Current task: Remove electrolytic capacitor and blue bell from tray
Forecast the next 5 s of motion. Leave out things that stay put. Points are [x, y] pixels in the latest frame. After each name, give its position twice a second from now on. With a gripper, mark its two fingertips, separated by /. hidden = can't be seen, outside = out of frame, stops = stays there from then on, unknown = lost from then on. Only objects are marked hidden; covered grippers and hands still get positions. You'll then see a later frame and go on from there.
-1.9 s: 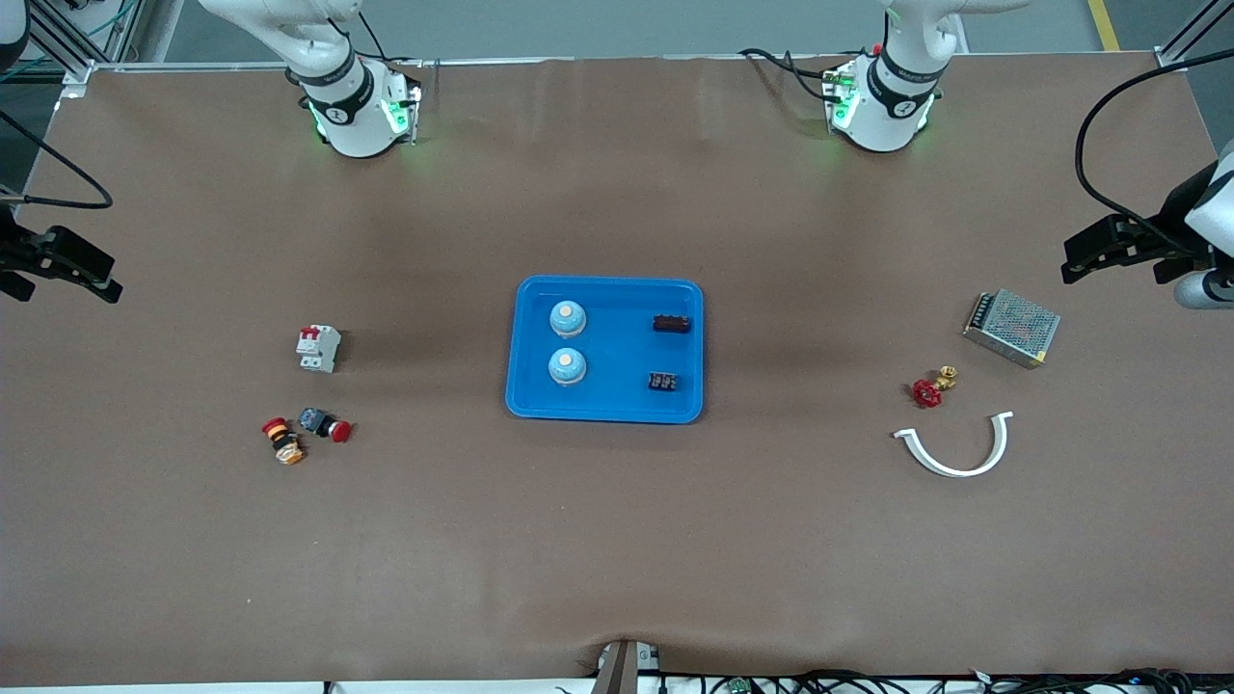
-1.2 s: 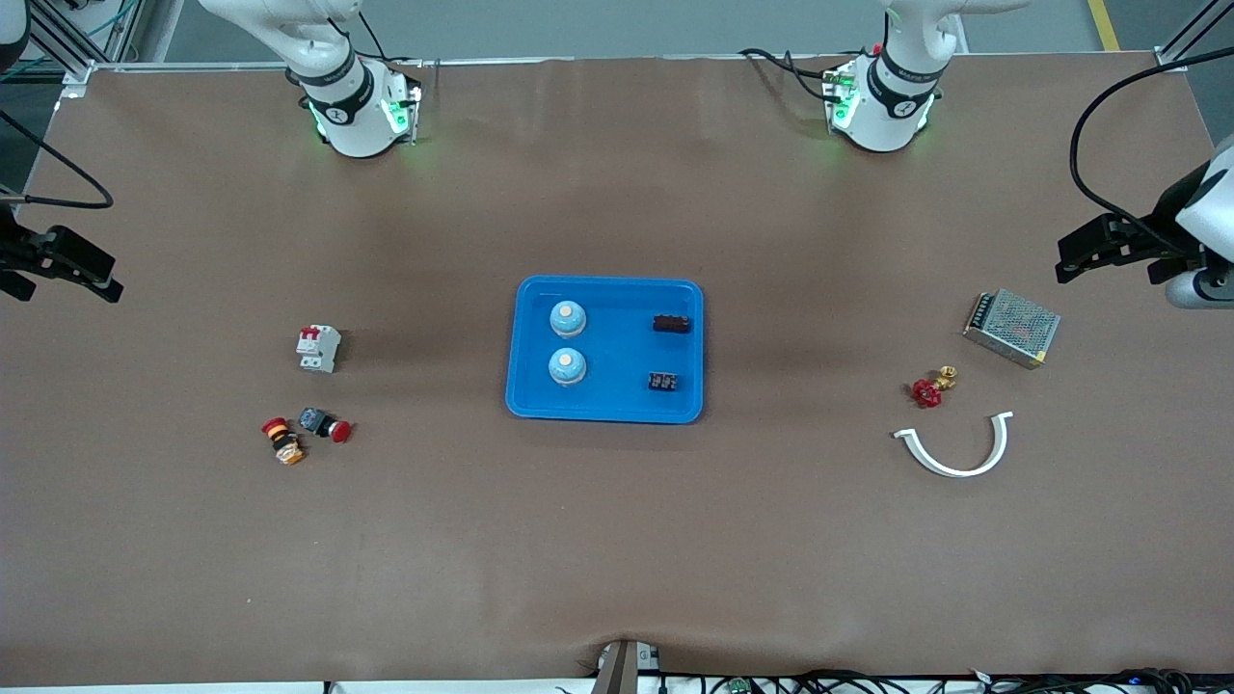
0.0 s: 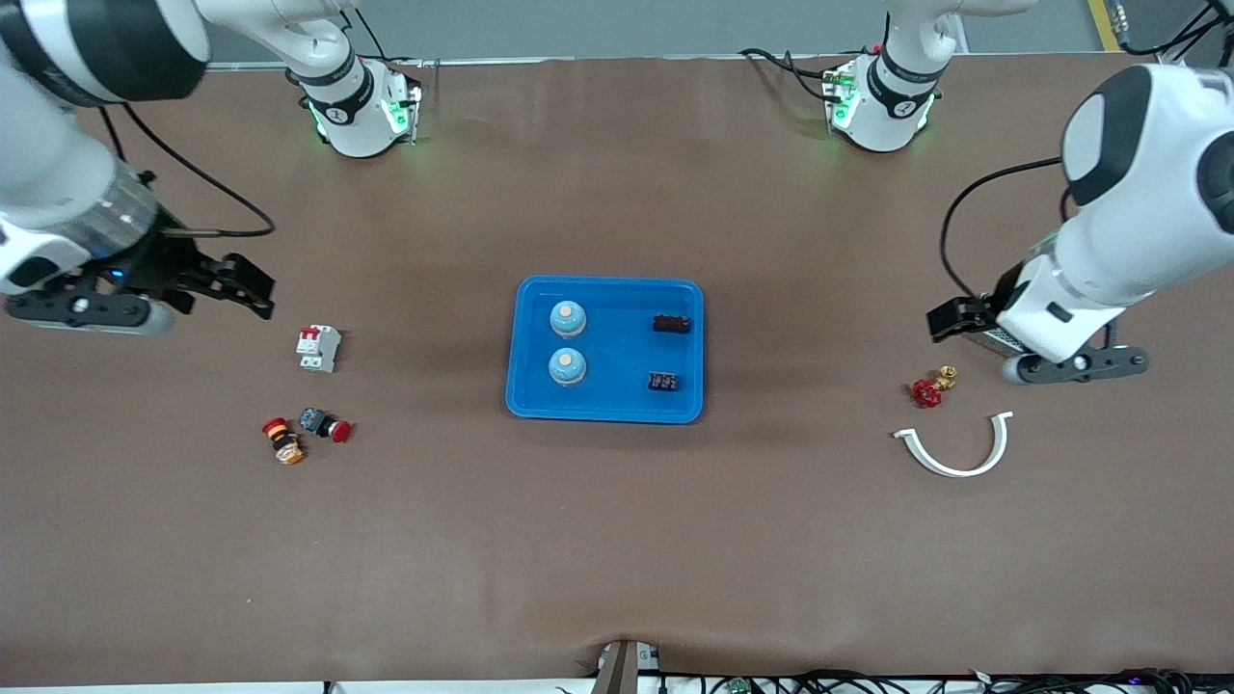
robot's left gripper: [937, 337]/[1006, 330] [853, 351]/[911, 325] [785, 344]/[826, 300] [744, 344]/[767, 292] [709, 346]/[718, 294] [690, 352]/[691, 301] [680, 352]/[676, 303] [671, 348]/[668, 300] [671, 353]/[669, 307] stops
robot's right gripper: [194, 307]/[267, 312] [312, 320]/[380, 331] [427, 331]/[491, 340] [490, 362]/[547, 370] [509, 367]/[563, 373] [522, 359]/[575, 364] [532, 367]/[584, 371] [538, 366]/[589, 369] stops

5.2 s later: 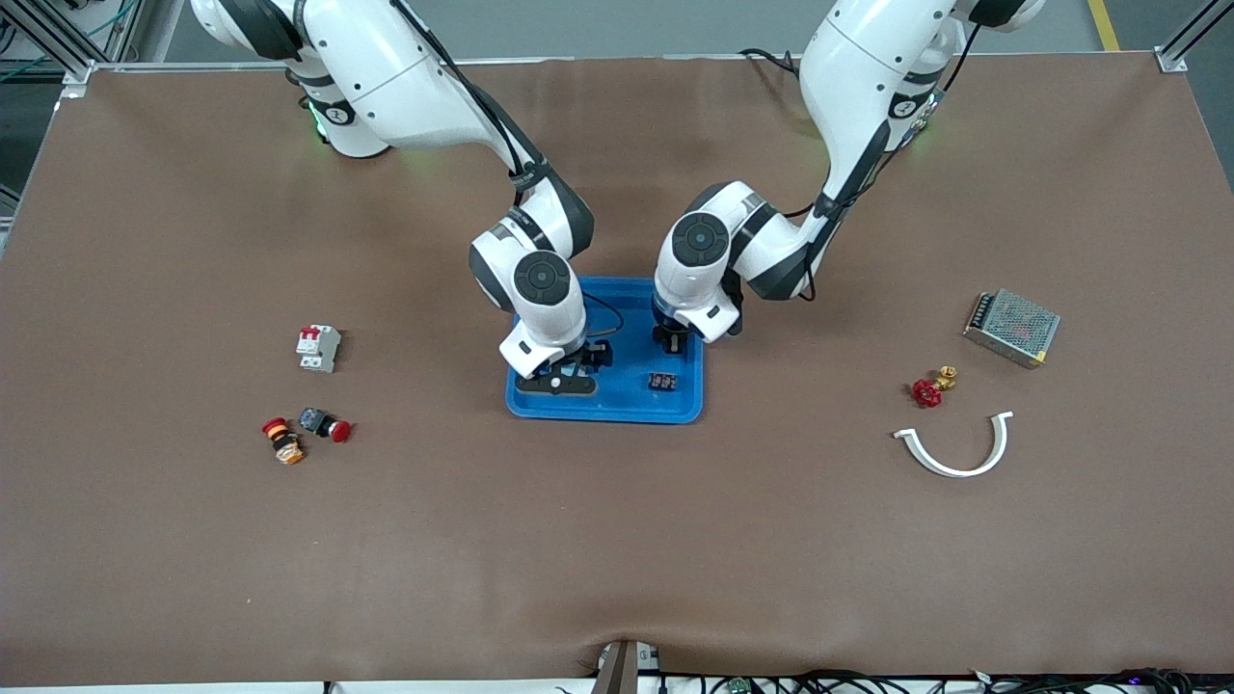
blue bell: hidden hidden hidden hidden hidden hidden [165, 357] [151, 368] [186, 359] [208, 357] [223, 359]
robot's left gripper: [668, 341]/[668, 324] [666, 339]/[666, 324] [671, 335]/[675, 320] [715, 339]/[728, 327] [788, 367]/[803, 358] [826, 349]/[844, 345] [832, 338]/[850, 337] [846, 344]/[863, 345] [849, 339]/[865, 340] [840, 339]/[856, 340] [829, 338]/[845, 340]
robot's right gripper: [545, 366]/[594, 368] [548, 369]/[590, 371] [554, 376]/[589, 377] [525, 373]/[563, 370] [389, 369]/[432, 353] [253, 363]/[295, 339] [140, 369]/[180, 342] [132, 382]/[169, 355] [171, 372]/[205, 347] [189, 372]/[221, 348] [214, 371]/[244, 348]

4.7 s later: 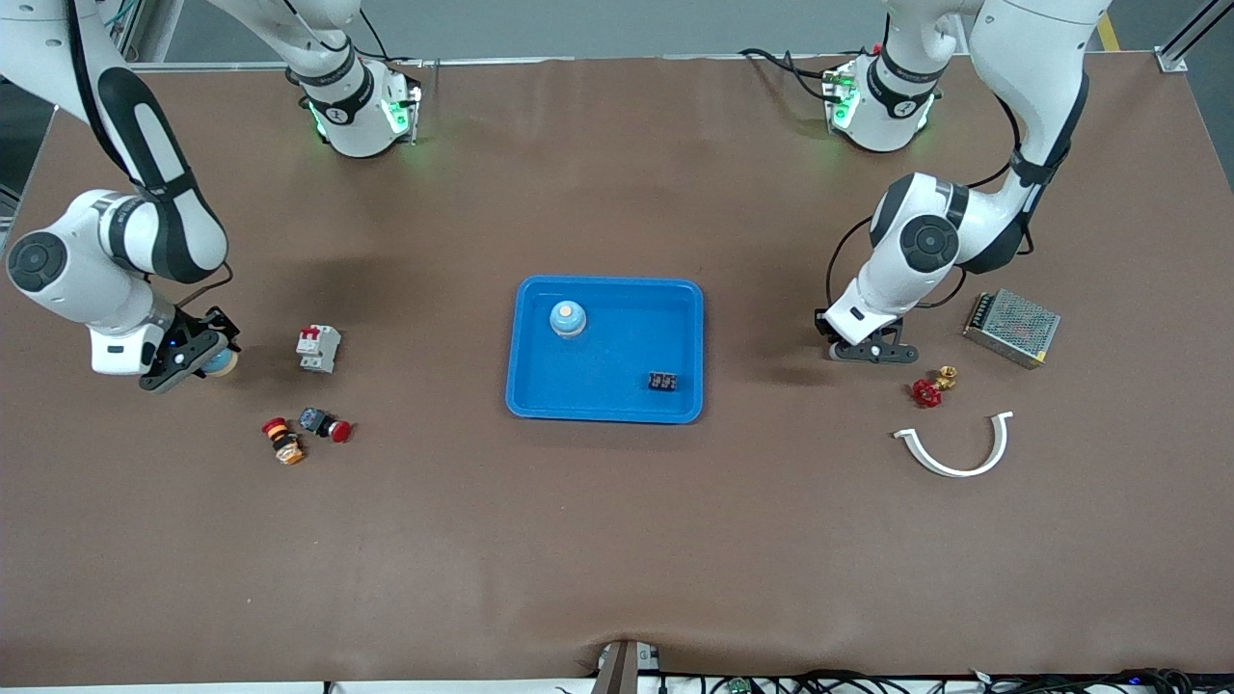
blue bell: [218, 359] [228, 359] [239, 359] stops
robot's left gripper: [833, 339]/[849, 340] [829, 338]/[845, 340] [820, 337]/[856, 339] [813, 341]/[862, 334] [803, 361]/[847, 335] [763, 379]/[790, 338] [724, 392]/[735, 344] [702, 400]/[702, 349] [673, 394]/[674, 346] [670, 396]/[672, 348] [663, 399]/[666, 352]
robot's right gripper: [201, 372]/[232, 349] [223, 373]/[253, 351] [230, 373]/[260, 351] [205, 373]/[248, 341] [146, 344]/[200, 314] [212, 324]/[278, 309] [365, 296]/[429, 293] [469, 291]/[529, 294] [510, 308]/[566, 309] [534, 306]/[585, 307] [533, 315]/[583, 316]

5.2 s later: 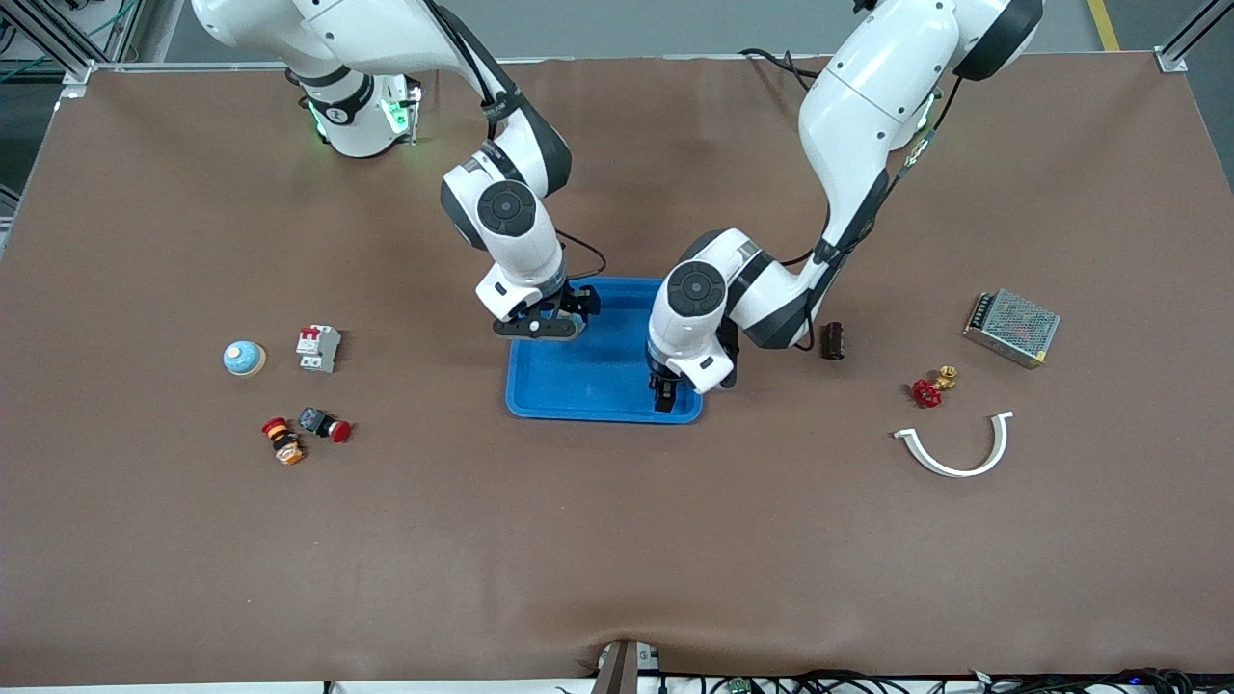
blue bell: [567, 318] hidden hidden hidden hidden hidden hidden hidden [389, 329] [362, 354] [375, 365]
robot's left gripper: [662, 401]/[665, 354] [664, 401]/[668, 356] [658, 405]/[662, 363] [659, 405]/[663, 367] [664, 396]/[667, 379] [680, 389]/[684, 372] [692, 379]/[699, 361] [721, 367]/[735, 354] [764, 379]/[781, 370] [807, 391]/[825, 387] [833, 397]/[852, 397]
robot's right gripper: [534, 317]/[583, 318] [546, 319]/[593, 319] [544, 321]/[592, 320] [544, 321]/[591, 321] [543, 321]/[590, 320] [552, 322]/[585, 322] [555, 323]/[587, 323] [489, 313]/[528, 313] [367, 326]/[408, 320] [344, 352]/[382, 344] [357, 361]/[392, 353]

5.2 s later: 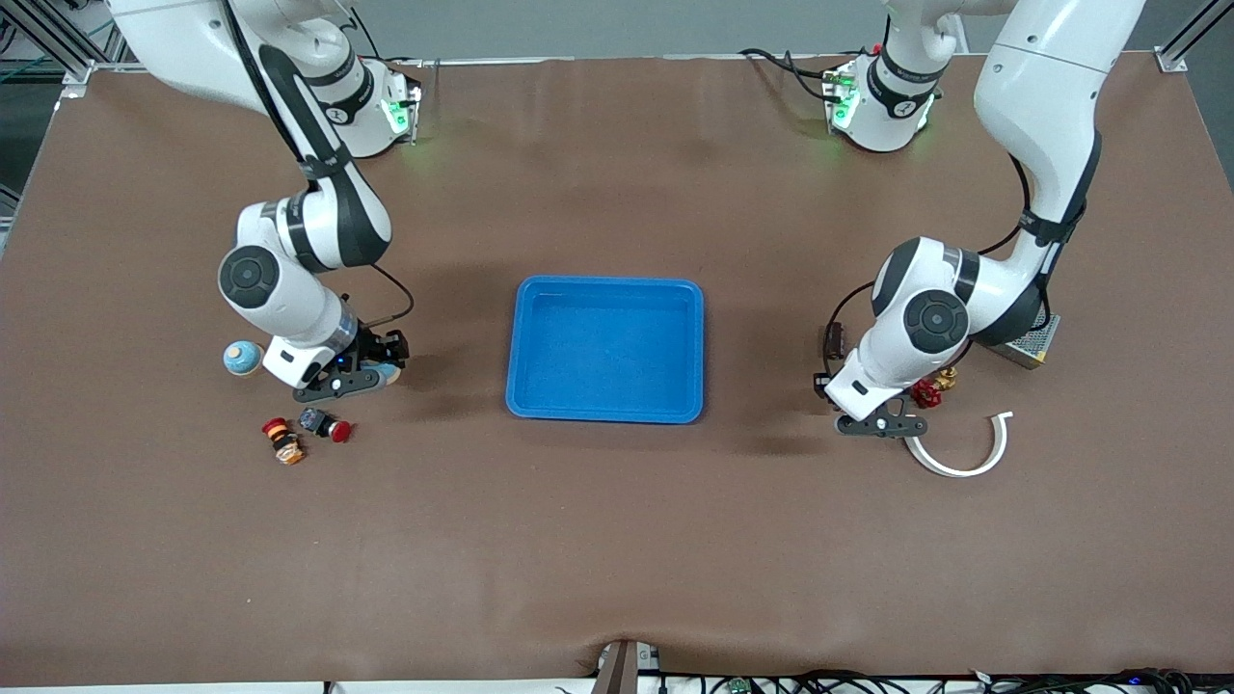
robot's left gripper: [834, 398]/[852, 399] [829, 403]/[848, 404] [827, 406]/[845, 407] [824, 408]/[842, 408] [818, 409]/[854, 409] [826, 423]/[878, 419] [860, 438]/[914, 432] [885, 443]/[942, 436] [894, 445]/[952, 437] [903, 448]/[961, 439] [926, 438]/[987, 430]
robot's right gripper: [364, 371]/[398, 363] [373, 387]/[406, 380] [375, 387]/[408, 379] [358, 378]/[408, 366] [317, 334]/[373, 319] [194, 273]/[262, 263] [80, 260]/[156, 257] [47, 278]/[126, 277] stops

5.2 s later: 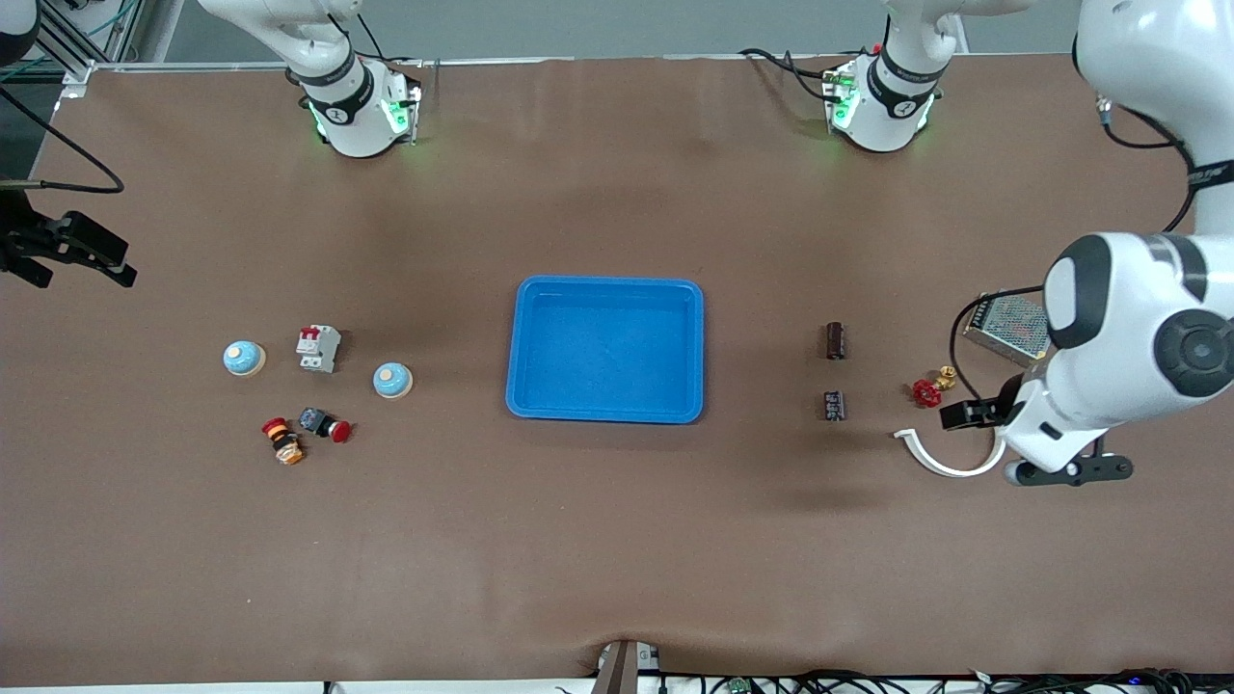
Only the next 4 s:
robot's left gripper: [952, 424]/[1015, 419] [1024, 364]/[1098, 362] [1077, 293]/[1159, 290] [1099, 280]/[1182, 275] [1106, 266]/[1191, 263] [1086, 248]/[1173, 249] [1068, 258]/[1154, 262] [1046, 274]/[1127, 279] [1048, 274]/[1129, 279]
robot's right gripper: [53, 282]/[131, 281] [63, 286]/[140, 285] [55, 286]/[134, 285] [46, 285]/[126, 284] [32, 284]/[114, 283] [3, 282]/[89, 280] stops

